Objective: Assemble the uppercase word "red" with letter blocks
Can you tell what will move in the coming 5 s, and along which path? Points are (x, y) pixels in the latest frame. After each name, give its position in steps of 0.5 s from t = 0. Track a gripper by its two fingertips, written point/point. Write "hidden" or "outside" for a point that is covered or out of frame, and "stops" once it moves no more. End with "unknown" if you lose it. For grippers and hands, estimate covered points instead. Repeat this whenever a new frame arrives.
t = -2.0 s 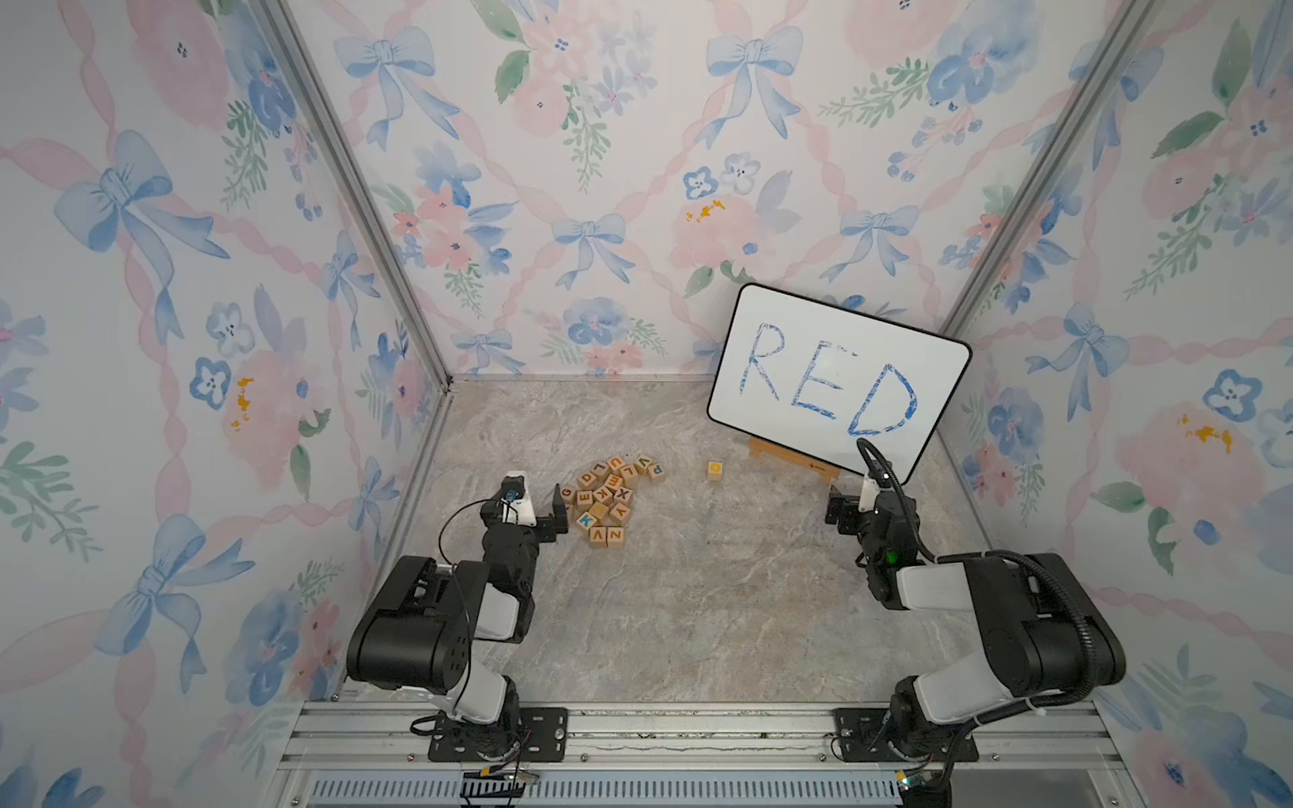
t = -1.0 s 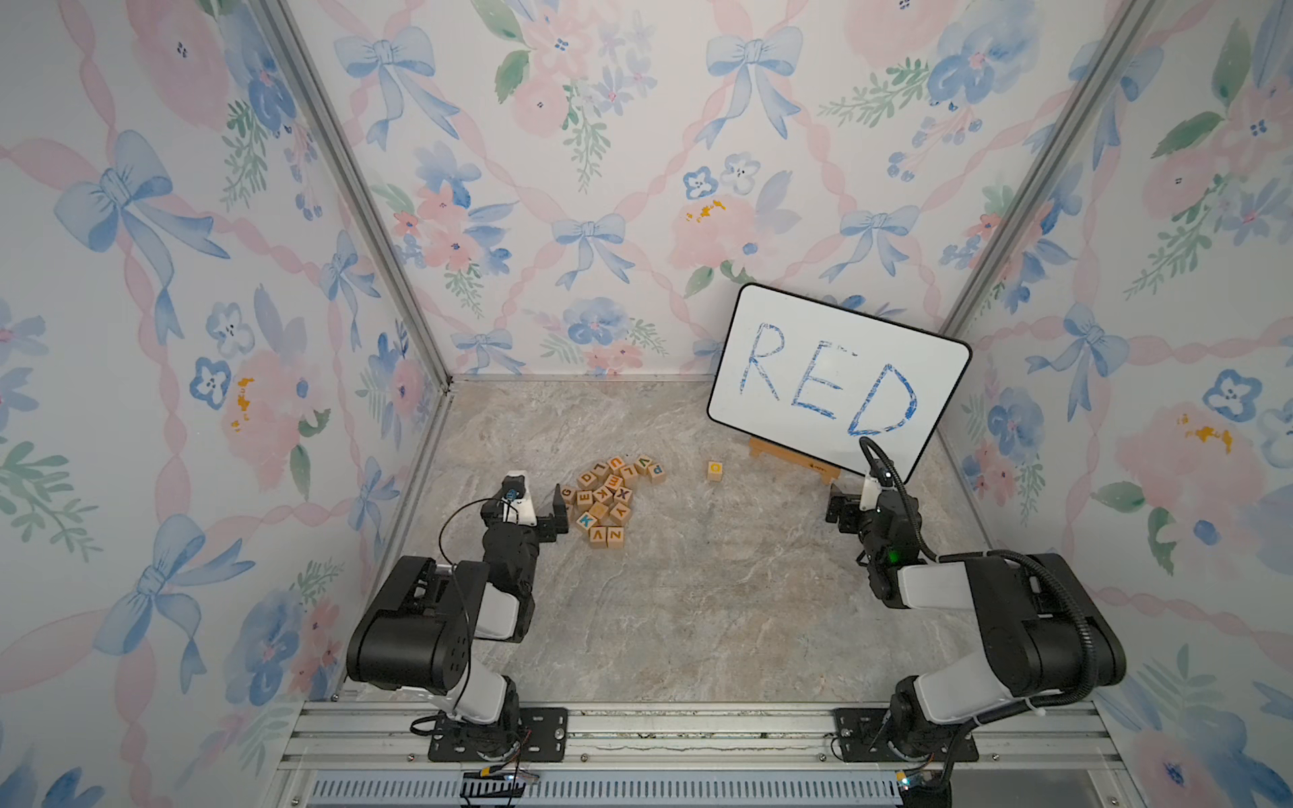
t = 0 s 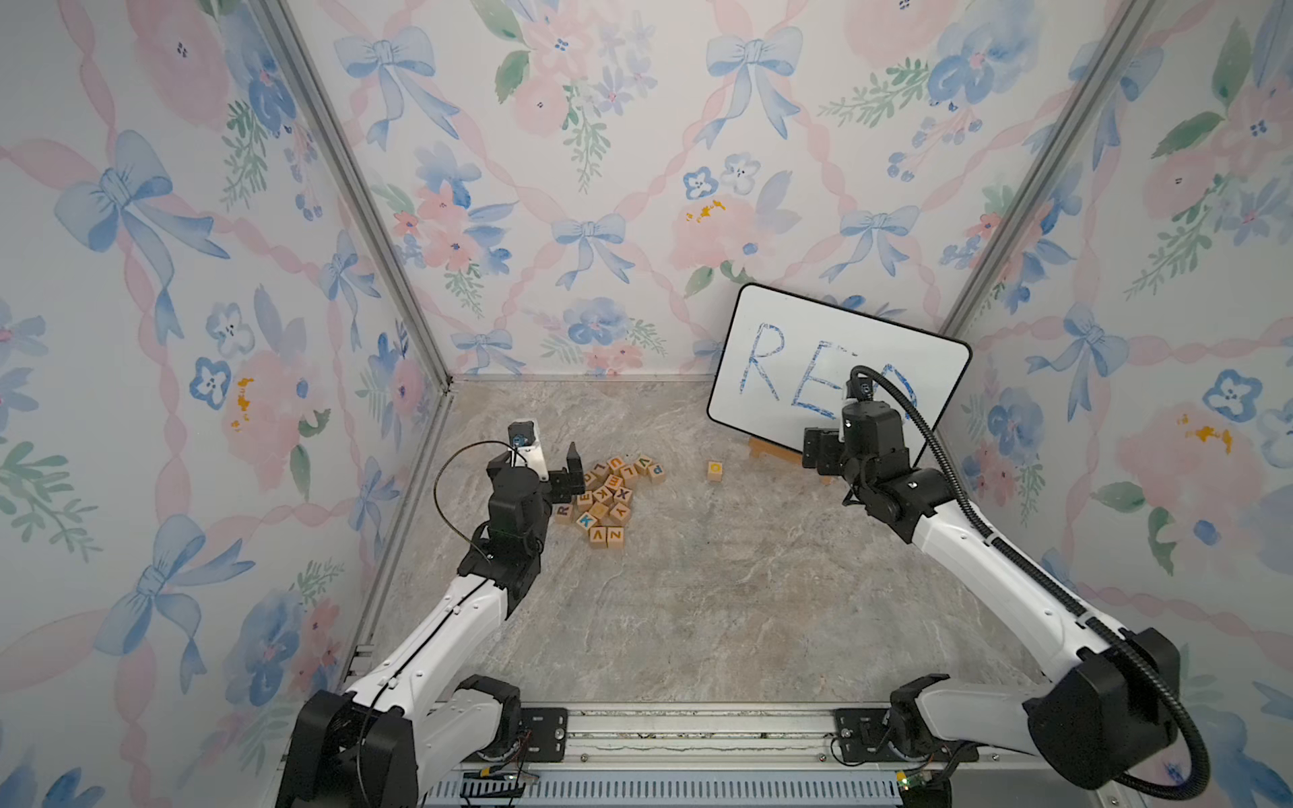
robot's left gripper: (519, 448)/(574, 446) (525, 464)/(580, 454) (527, 522)/(575, 500) (542, 544)/(578, 511) (546, 528)/(570, 501) (547, 526)/(570, 501) (547, 518)/(569, 493) (549, 516)/(571, 491) (550, 524)/(571, 497) (555, 525)/(572, 502) (561, 521)/(569, 510)
robot's right gripper: (811, 434)/(867, 434) (741, 449)/(794, 444) (697, 471)/(748, 456) (686, 480)/(737, 462) (686, 479)/(737, 459) (694, 477)/(746, 457) (700, 474)/(752, 454) (704, 473)/(756, 454) stops

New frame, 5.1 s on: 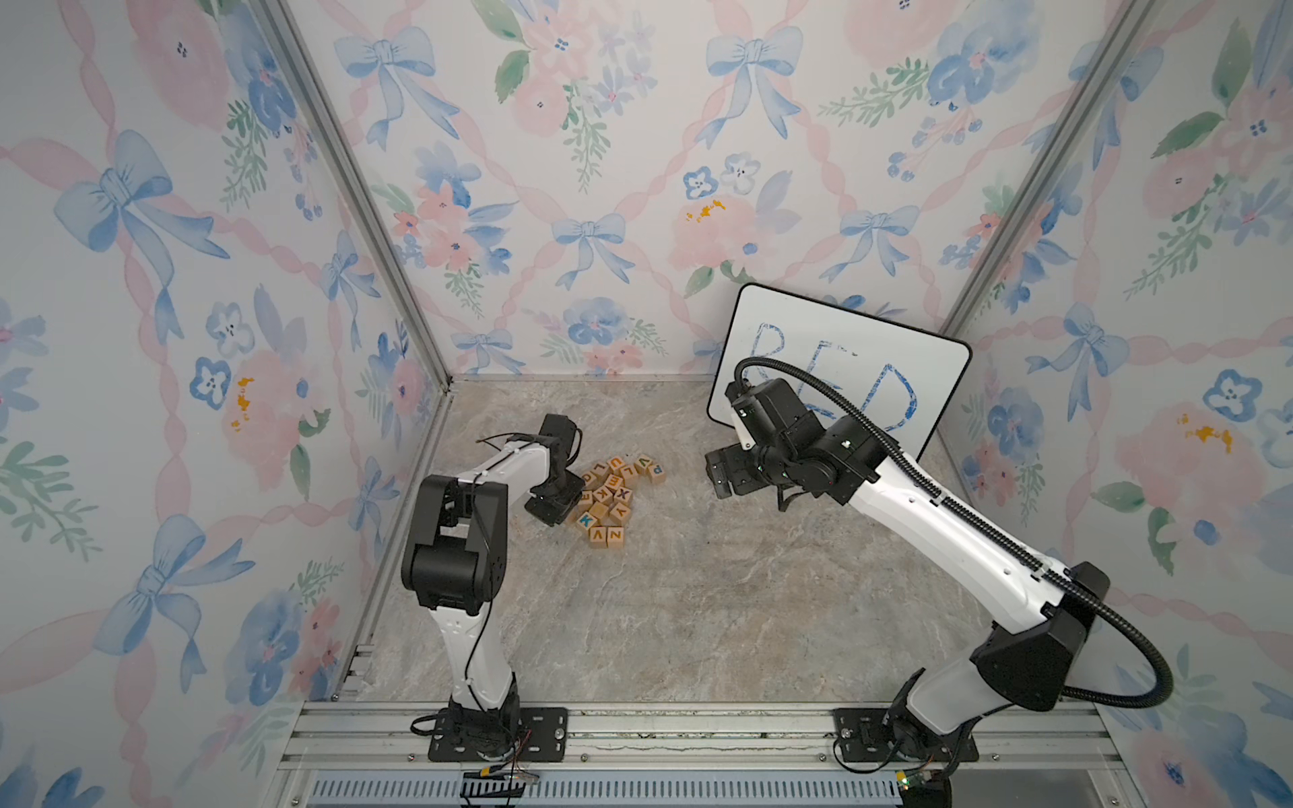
robot's left gripper: (561, 521)/(569, 510) (554, 515)/(566, 507) (561, 506)/(575, 502) (603, 498)/(617, 496) (656, 514)/(671, 514) (685, 533)/(699, 534) (702, 549)/(716, 549) (705, 549)/(721, 548) (703, 550)/(727, 549) (683, 542)/(732, 539) (658, 512)/(705, 501)
robot's right gripper: (710, 469)/(763, 451) (709, 473)/(761, 455) (694, 500)/(740, 479) (703, 511)/(745, 486) (735, 543)/(777, 517) (757, 575)/(800, 552) (757, 579)/(801, 562) (762, 581)/(808, 565) (761, 582)/(807, 567) (757, 568)/(804, 552) (743, 538)/(790, 518)

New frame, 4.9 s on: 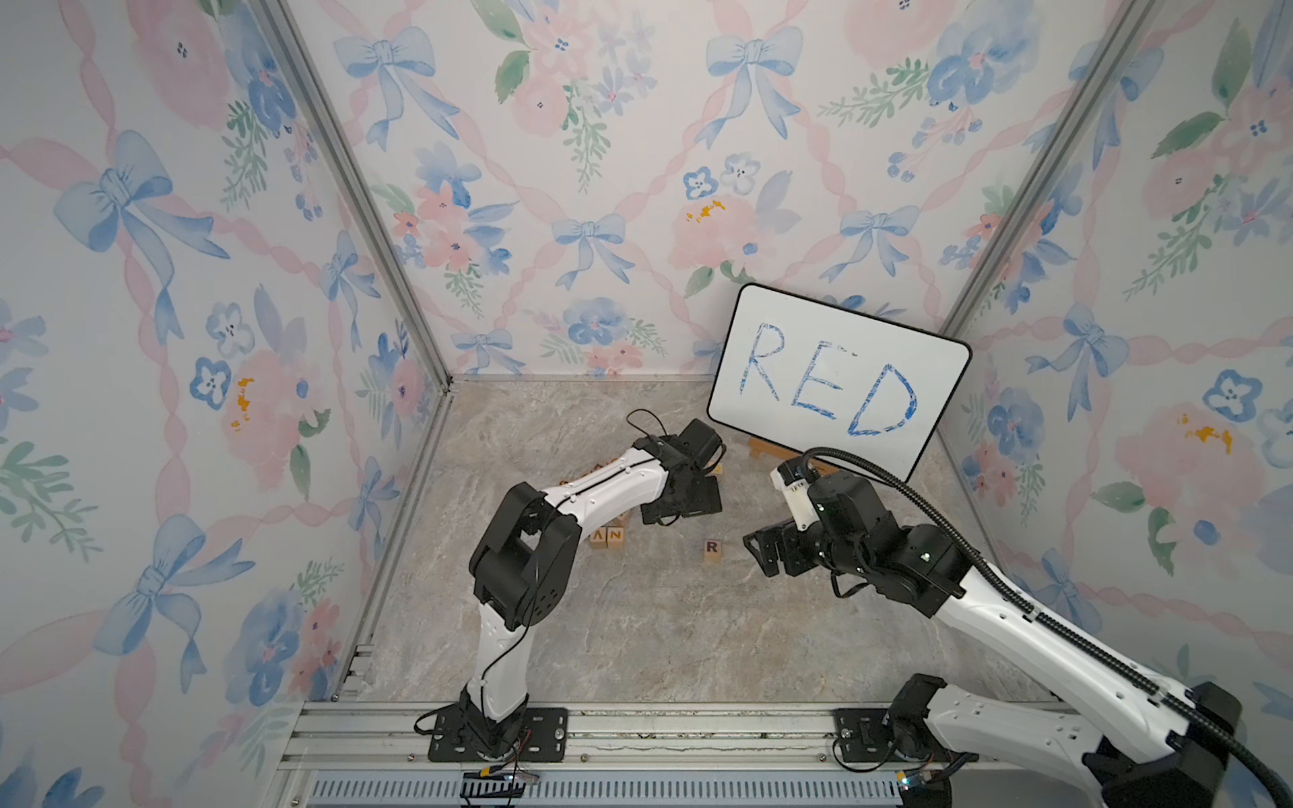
robot's left gripper: (662, 515)/(710, 506) (624, 492)/(670, 475) (578, 501)/(616, 477) (556, 507)/(585, 483) (560, 511)/(581, 486) (566, 507)/(585, 482) (572, 508)/(587, 482) (575, 513)/(585, 489) (578, 516)/(587, 491) (582, 507)/(590, 483) (583, 507)/(589, 491)
robot's right gripper: (745, 541)/(792, 521) (720, 520)/(765, 498) (682, 508)/(725, 484) (658, 515)/(699, 488) (655, 513)/(696, 487) (649, 504)/(690, 477) (643, 504)/(682, 475) (638, 511)/(677, 480) stops

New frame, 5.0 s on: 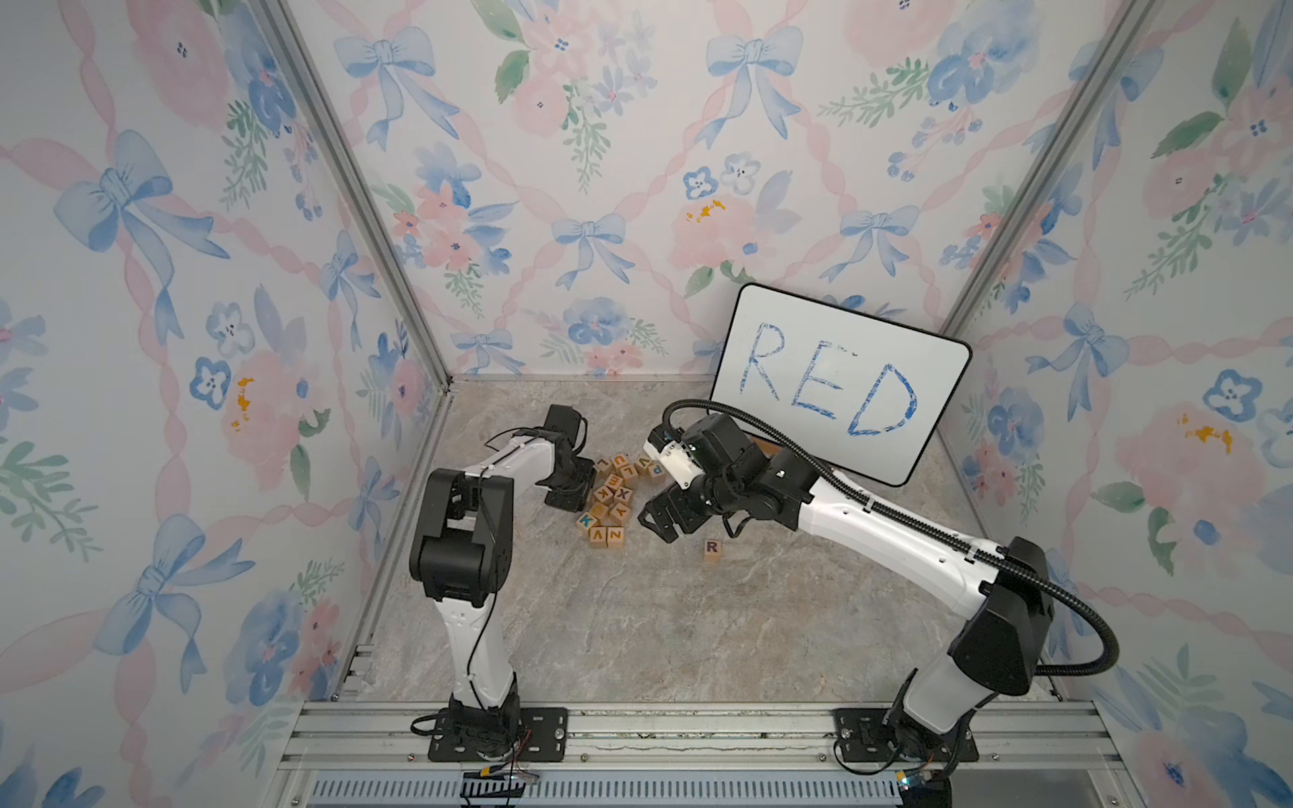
robot's left gripper: (583, 508)/(590, 490) (584, 505)/(591, 492) (570, 486)/(581, 476) (583, 465)/(597, 458) (629, 463)/(644, 458) (688, 481)/(703, 478) (726, 515)/(742, 513) (741, 540)/(757, 540) (744, 549)/(759, 549) stops
robot's right gripper: (640, 520)/(679, 489) (641, 520)/(679, 489) (643, 516)/(682, 486) (671, 508)/(710, 481) (704, 513)/(745, 488) (742, 535)/(788, 515) (771, 562)/(819, 549) (789, 580)/(839, 576) (796, 586)/(847, 586) stops

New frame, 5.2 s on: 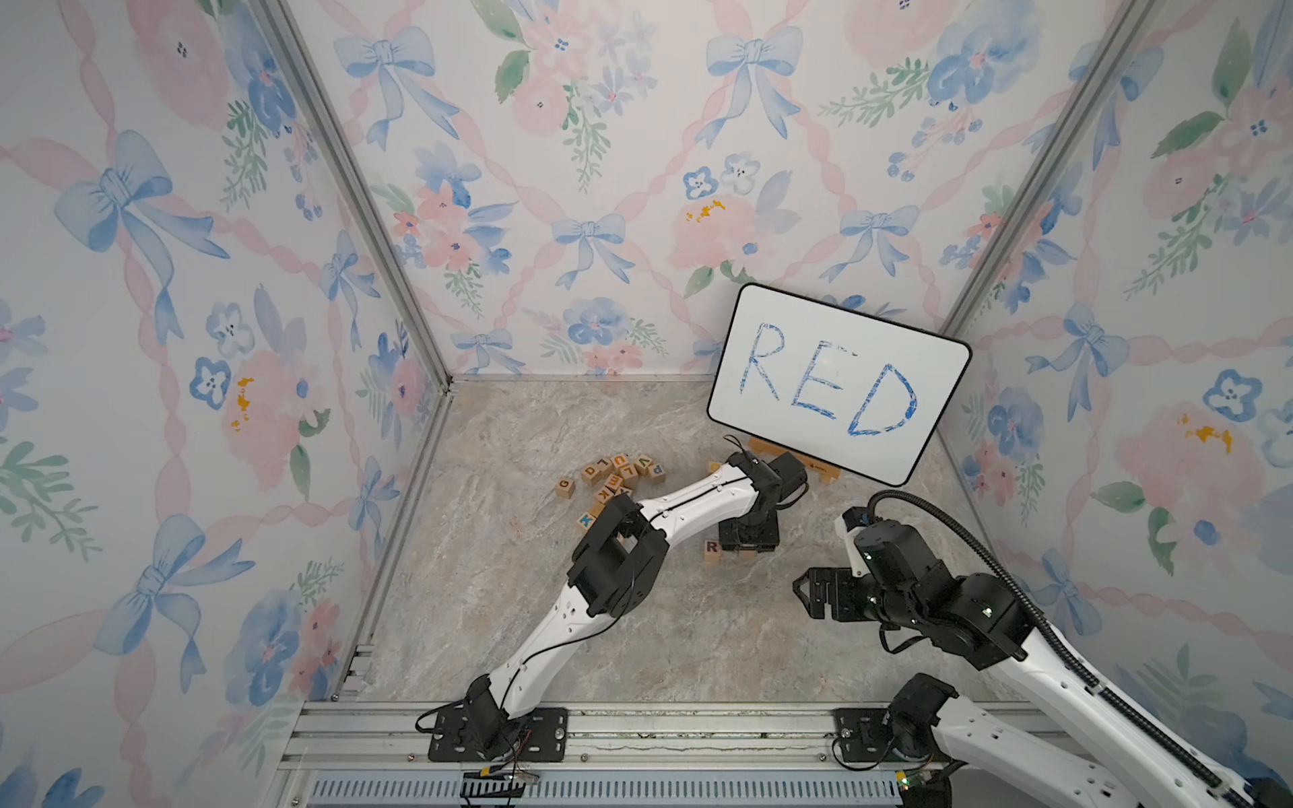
robot's left gripper: (735, 550)/(760, 550) (715, 531)/(762, 528) (675, 473)/(722, 462) (634, 474)/(684, 464) (601, 501)/(651, 485) (591, 494)/(642, 476) (574, 505)/(624, 485) (576, 502)/(625, 482) stops
robot's right gripper: (795, 587)/(847, 586) (790, 577)/(842, 575) (773, 555)/(826, 556) (753, 547)/(795, 548) (737, 535)/(768, 537) (698, 525)/(726, 520) (693, 555)/(714, 547) (705, 548)/(719, 544) (715, 544)/(730, 543) (708, 551)/(724, 550) (693, 552)/(735, 551)

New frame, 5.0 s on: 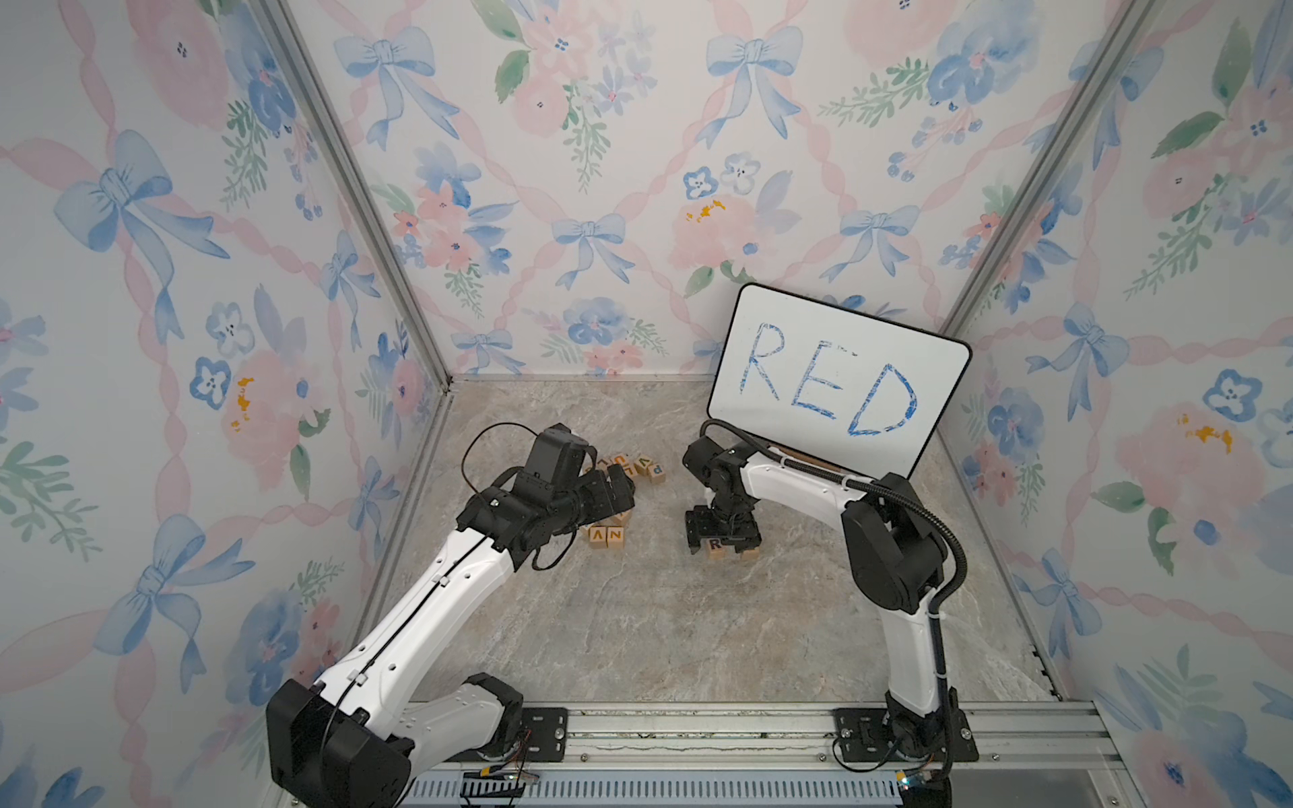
robot's left gripper: (584, 506)/(633, 486) (579, 502)/(626, 481) (559, 507)/(603, 480) (569, 493)/(604, 465) (586, 469)/(604, 454) (575, 475)/(595, 460) (570, 482)/(589, 468) (569, 492)/(589, 477) (579, 489)/(593, 477) (581, 483)/(591, 476) (605, 478)/(617, 473)
robot's right gripper: (693, 552)/(735, 551) (680, 517)/(728, 514) (674, 492)/(721, 488) (687, 473)/(735, 466) (705, 481)/(752, 474) (719, 477)/(766, 473) stops

